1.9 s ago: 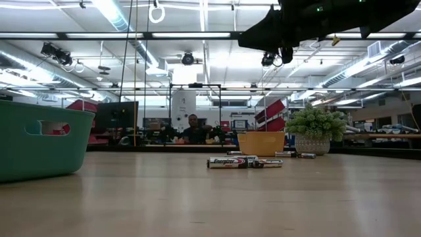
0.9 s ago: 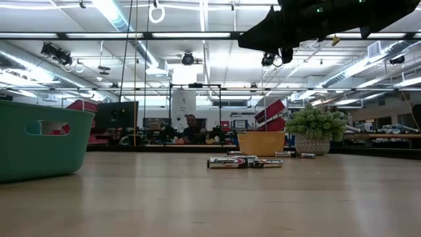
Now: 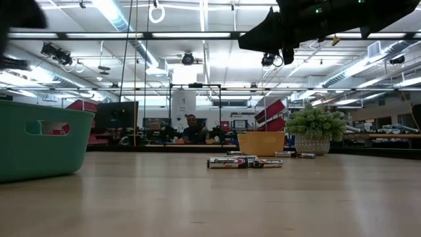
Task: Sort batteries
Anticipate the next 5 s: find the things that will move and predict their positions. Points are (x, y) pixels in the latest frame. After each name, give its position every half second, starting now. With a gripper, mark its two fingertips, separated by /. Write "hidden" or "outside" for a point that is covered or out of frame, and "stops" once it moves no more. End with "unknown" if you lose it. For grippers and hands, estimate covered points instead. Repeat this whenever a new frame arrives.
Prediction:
robot's left gripper: outside (37, 75)/(37, 75) (11, 89)/(11, 89) outside outside outside (35, 54)/(28, 42) (89, 40)/(86, 32) (130, 58)/(129, 59) (148, 78)/(147, 80) (167, 80)/(167, 83)
robot's right gripper: (239, 42)/(240, 45) (239, 44)/(240, 47) (239, 44)/(240, 47) (239, 44)/(240, 47) (239, 45)/(240, 48) (239, 46)/(240, 48) (237, 57)/(238, 59) (242, 65)/(243, 67) (266, 60)/(267, 62) (278, 83)/(280, 84) (265, 94)/(264, 95)

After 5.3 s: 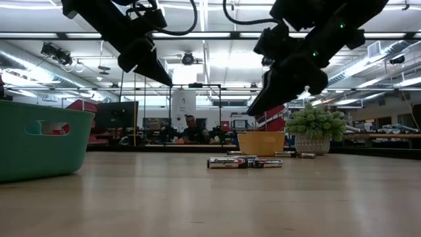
silver and black battery: (241, 159) (241, 159) (241, 159) (241, 159) (240, 159) (236, 159) (234, 159) (229, 158) (206, 103) (199, 79) (194, 76)
robot's left gripper: (170, 81)/(171, 83) (175, 80)/(176, 82) (178, 90)/(179, 93) (180, 88)/(181, 90) (180, 88)/(181, 90) (181, 88)/(181, 90) (181, 88)/(181, 90) (181, 88)/(182, 90) (184, 84)/(180, 83) (192, 78)/(190, 76) (193, 75)/(192, 75)
robot's right gripper: (251, 114)/(250, 113) (245, 139)/(241, 137) (244, 139)/(239, 136) (244, 157)/(239, 153) (242, 157)/(238, 154) (239, 154)/(234, 150) (233, 168)/(228, 163) (229, 166)/(228, 166) (201, 97)/(201, 97) (193, 75)/(194, 75) (193, 74)/(194, 74)

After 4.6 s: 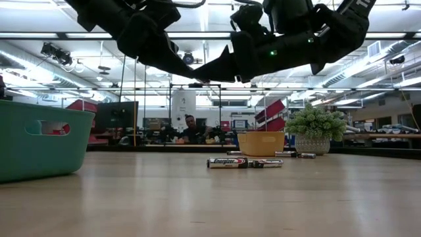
silver and black battery: (199, 77) (193, 75) (187, 73) (114, 41) (32, 27) (5, 79) (8, 95) (12, 105) (23, 106) (33, 106) (36, 109)
robot's left gripper: (194, 76)/(191, 75) (193, 74)/(192, 74) (184, 75)/(183, 75) (127, 43)/(126, 42) (31, 23)/(29, 21) (3, 70)/outside (5, 89)/outside (15, 96)/(6, 96) (27, 96)/(18, 96) (36, 95)/(28, 95) (37, 95)/(29, 95)
robot's right gripper: (193, 74)/(194, 74) (193, 74)/(194, 74) (191, 66)/(194, 69) (202, 46)/(205, 51) (204, 46)/(207, 52) (206, 50)/(208, 57) (207, 53)/(209, 59) stops

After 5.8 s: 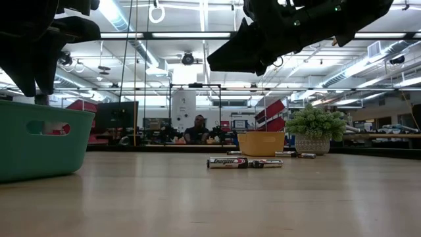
silver and black battery: (307, 155) (307, 155) (307, 155) (307, 155) (307, 155) (307, 155) (307, 155) (306, 155) (306, 153) (257, 90) (218, 39)
robot's left gripper: (49, 94)/(36, 95) (51, 94)/(33, 95) (47, 76)/(26, 75) (145, 31)/(135, 33) (181, 53)/(177, 56) (185, 17)/(185, 16) (185, 17)/(185, 17) (185, 17)/(185, 17) (183, 34)/(182, 33) (185, 38)/(183, 35) (200, 28)/(200, 23)
robot's right gripper: (209, 61)/(212, 67) (209, 61)/(212, 67) (212, 61)/(215, 65) (250, 63)/(254, 66) (300, 113)/(305, 111) (307, 141)/(314, 140) (306, 162)/(313, 159) (310, 164)/(311, 163) (307, 156)/(307, 156) (237, 85)/(237, 86) (217, 35)/(217, 35)

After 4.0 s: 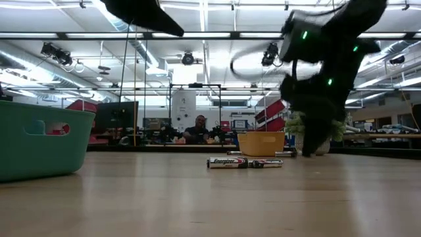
silver and black battery: (306, 153) (257, 90) (218, 39) (217, 38) (216, 36) (217, 38) (193, 24) (90, 35) hidden hidden hidden
robot's left gripper: (183, 34)/(182, 33) (185, 38)/(183, 35) (200, 28)/(200, 23) (210, 20)/(210, 13) (219, 27)/(219, 21) (219, 28)/(219, 28) (208, 25)/(208, 24) (91, 19)/(89, 18) (37, 83)/(29, 79) (51, 95)/(40, 92) (132, 58)/(128, 59)
robot's right gripper: (307, 156)/(307, 156) (237, 85)/(237, 86) (217, 35)/(217, 35) (215, 32)/(215, 32) (215, 37)/(215, 37) (216, 39)/(216, 39) (216, 37)/(218, 42) (225, 57)/(227, 61) (224, 55)/(226, 59) (229, 65)/(232, 68) (263, 96)/(267, 97)

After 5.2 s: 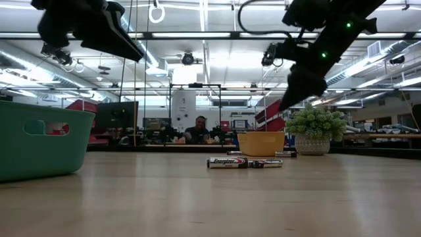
silver and black battery: (285, 154) (285, 154) (285, 154) (285, 154) (285, 154) (285, 154) (285, 154) (285, 154) (281, 151) (267, 130) (253, 109)
robot's left gripper: (142, 56)/(140, 57) (144, 57)/(142, 58) (144, 57)/(142, 58) (144, 57)/(142, 58) (145, 56)/(143, 57) (145, 55)/(143, 57) (146, 54)/(144, 55) (146, 54)/(145, 55) (146, 54)/(145, 55) (152, 44)/(149, 44) (193, 63)/(191, 64)
robot's right gripper: (279, 111)/(280, 109) (296, 137)/(297, 134) (292, 144)/(293, 142) (291, 146)/(292, 144) (290, 146)/(293, 144) (289, 145)/(293, 144) (289, 150)/(293, 149) (285, 162)/(289, 160) (287, 164)/(288, 163) (278, 158)/(278, 158) (256, 118)/(256, 119)

